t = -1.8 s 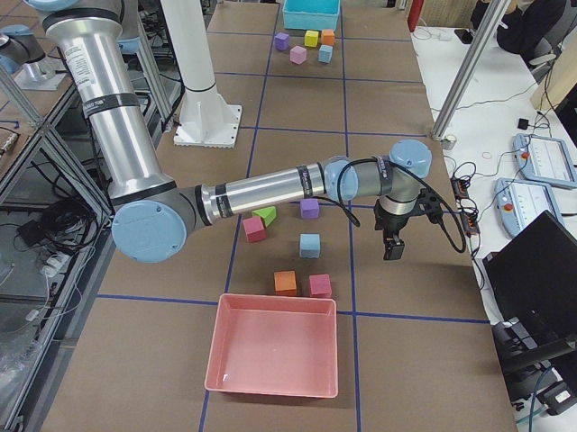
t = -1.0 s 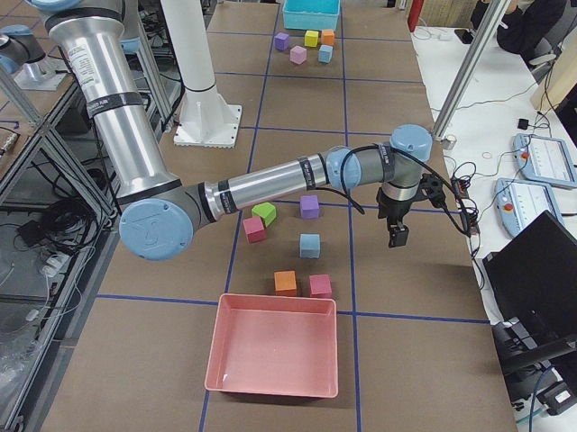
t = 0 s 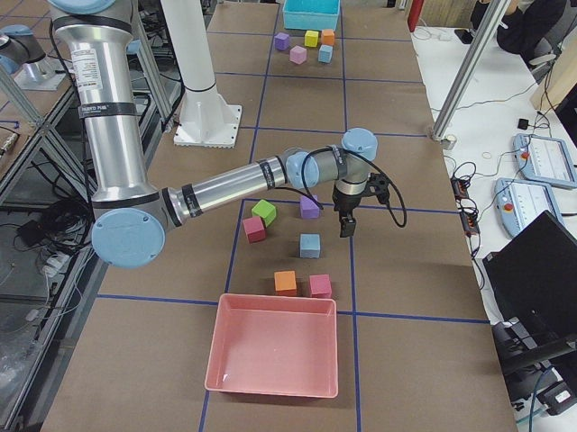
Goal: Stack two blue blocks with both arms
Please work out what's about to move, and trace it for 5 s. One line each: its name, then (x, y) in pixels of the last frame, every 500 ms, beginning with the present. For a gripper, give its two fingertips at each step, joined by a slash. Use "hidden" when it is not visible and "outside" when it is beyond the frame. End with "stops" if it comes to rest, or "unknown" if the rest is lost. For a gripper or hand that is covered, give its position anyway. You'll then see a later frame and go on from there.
light blue block: (309, 246) (309, 246) (309, 246) (309, 246) (309, 246) (309, 246) (309, 246) (309, 245) (309, 241) (319, 226) (326, 206)
robot's right gripper: (339, 212)/(345, 236) (322, 220)/(326, 244) (313, 231)/(318, 255) (312, 226)/(316, 248) (312, 231)/(315, 254) (312, 237)/(316, 259) (311, 236)/(315, 258) (311, 232)/(314, 252) (311, 236)/(313, 250) (314, 231)/(316, 245) (333, 198)/(334, 212)

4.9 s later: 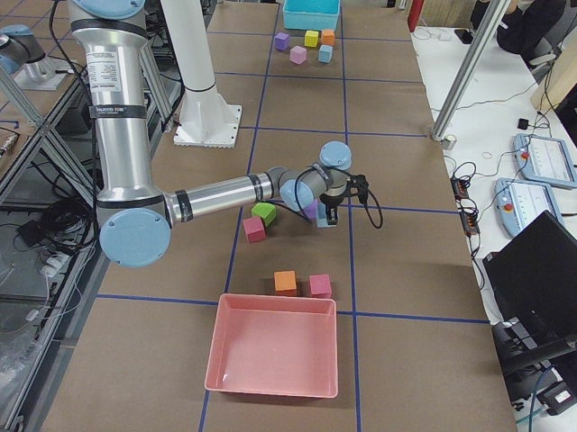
light blue block: (326, 215) (324, 169) (322, 126) (319, 120) (319, 122) (319, 124) (319, 126) (319, 126) hidden hidden hidden
robot's left gripper: outside outside outside outside outside outside outside outside outside (352, 0)/(349, 7) (355, 17)/(351, 24)
robot's right gripper: (329, 209)/(330, 223) (337, 152)/(339, 164) (325, 122)/(325, 131) (322, 116)/(322, 125) (322, 117)/(322, 126) (322, 121)/(322, 129) (321, 120)/(321, 130) (324, 115)/(323, 128) (357, 118)/(359, 134) (392, 142)/(398, 163) (407, 179)/(417, 204)

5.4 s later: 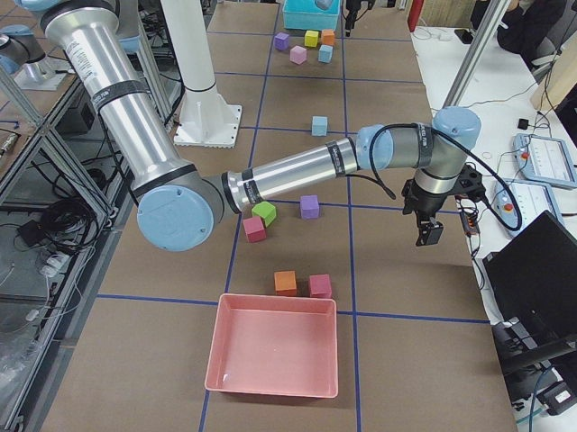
robot's left gripper: (353, 28)/(349, 35) (344, 38)/(341, 45) (338, 42)/(334, 49) (335, 47)/(331, 54) (334, 49)/(330, 56) (330, 50)/(326, 58) (329, 50)/(325, 58) (327, 52)/(325, 58) (327, 53)/(324, 58) (326, 54)/(324, 59) (333, 55)/(331, 60)
robot's right gripper: (407, 214)/(420, 243) (397, 239)/(410, 270) (390, 249)/(403, 281) (390, 250)/(402, 282) (390, 249)/(403, 281) (391, 249)/(403, 281) (392, 248)/(404, 280) stops

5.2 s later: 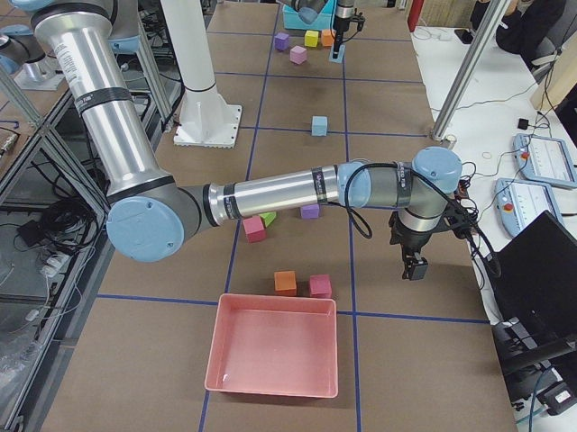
light blue block: (336, 54) (335, 69) (334, 83) (334, 97) (332, 107) (325, 112) (323, 112) stops
robot's left gripper: (337, 52)/(336, 58) (334, 63)/(334, 69) (329, 83)/(330, 90) (334, 95)/(335, 103) (332, 105)/(333, 113) (325, 110)/(325, 118) (323, 110)/(323, 118) (321, 112)/(321, 120) stops

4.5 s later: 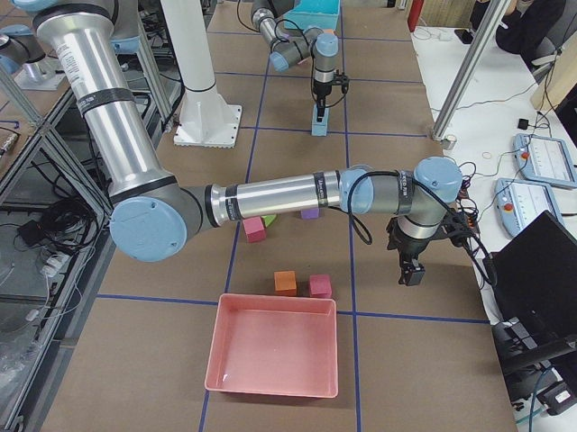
robot's left gripper: (320, 113)/(320, 121) (319, 109)/(319, 121) (323, 97)/(323, 108) (341, 54)/(341, 62) (348, 15)/(345, 21) outside/(342, 7) outside/(342, 1) outside outside stops

